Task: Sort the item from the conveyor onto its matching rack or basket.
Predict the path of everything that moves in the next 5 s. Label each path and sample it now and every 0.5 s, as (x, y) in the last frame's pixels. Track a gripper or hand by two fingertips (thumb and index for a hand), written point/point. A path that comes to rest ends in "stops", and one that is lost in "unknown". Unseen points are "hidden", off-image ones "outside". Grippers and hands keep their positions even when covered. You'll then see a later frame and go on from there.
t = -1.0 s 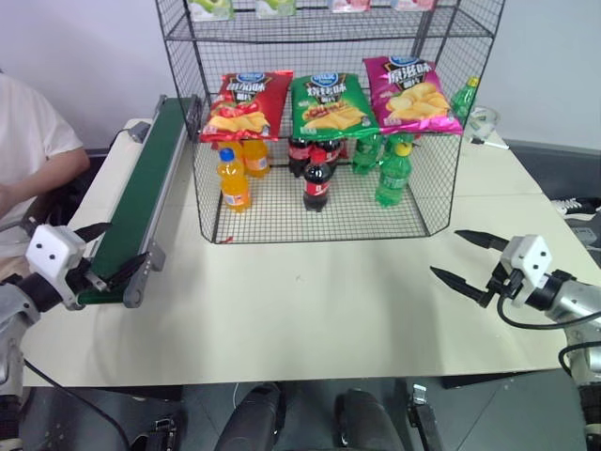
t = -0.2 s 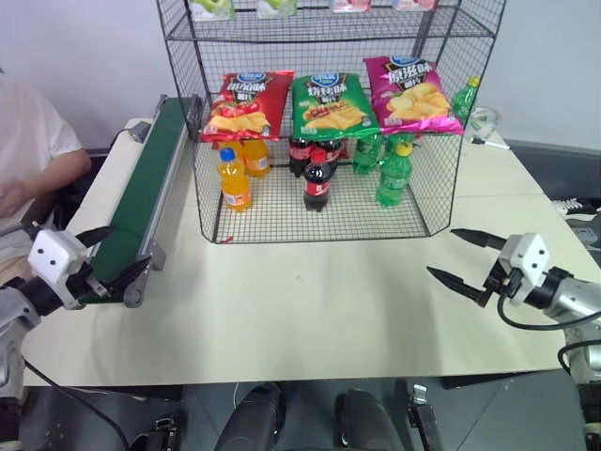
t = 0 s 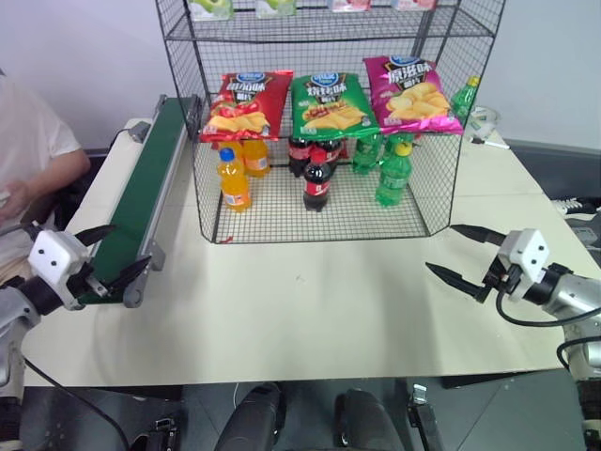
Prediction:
red chip bag: (246, 106) (246, 104) (240, 97) (210, 102) (181, 107) (160, 119) (153, 135) (146, 154) (135, 179) (125, 203) (112, 229)
left gripper: (116, 225)/(151, 256) (115, 226)/(151, 256) (115, 229)/(152, 260) (115, 233)/(152, 262) (115, 236)/(151, 265) (105, 241)/(145, 266) (80, 248)/(120, 290) (59, 293)/(95, 328) (61, 286)/(94, 319) (63, 279)/(93, 311) (68, 274)/(95, 303)
right gripper: (449, 225)/(424, 262) (444, 225)/(420, 262) (440, 220)/(415, 256) (432, 219)/(408, 256) (425, 218)/(401, 256) (393, 231)/(380, 271) (347, 248)/(347, 294) (344, 244)/(341, 288) stops
human hand: (6, 192)/(3, 209) (75, 121)/(87, 134) (210, 110)/(214, 123) (187, 115)/(192, 127) (163, 120)/(169, 131) (97, 125)/(113, 124) outside outside outside outside outside

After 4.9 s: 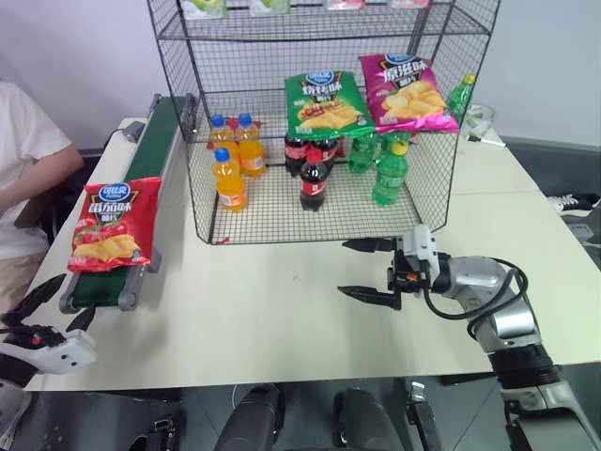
red chip bag: (115, 225) (101, 245) (88, 265) (99, 249) (164, 162) (205, 91) (213, 95) (231, 99) (225, 103) (223, 107) (221, 110)
left gripper: (67, 273)/(96, 304) (73, 276)/(90, 298) (79, 279)/(84, 292) (94, 251)/(97, 265) (157, 158)/(159, 173) (201, 82)/(204, 99) (215, 83)/(218, 97) (233, 88)/(234, 103) (223, 89)/(229, 108) (205, 132)/(224, 152) (188, 176)/(220, 195)
right gripper: (342, 244)/(337, 288) (344, 243)/(338, 285) (345, 241)/(340, 283) (357, 228)/(346, 269) (380, 194)/(355, 231) (387, 175)/(354, 209) (384, 176)/(351, 212) (383, 179)/(351, 215) (382, 183)/(352, 219) (392, 190)/(362, 226) (401, 196)/(373, 233)

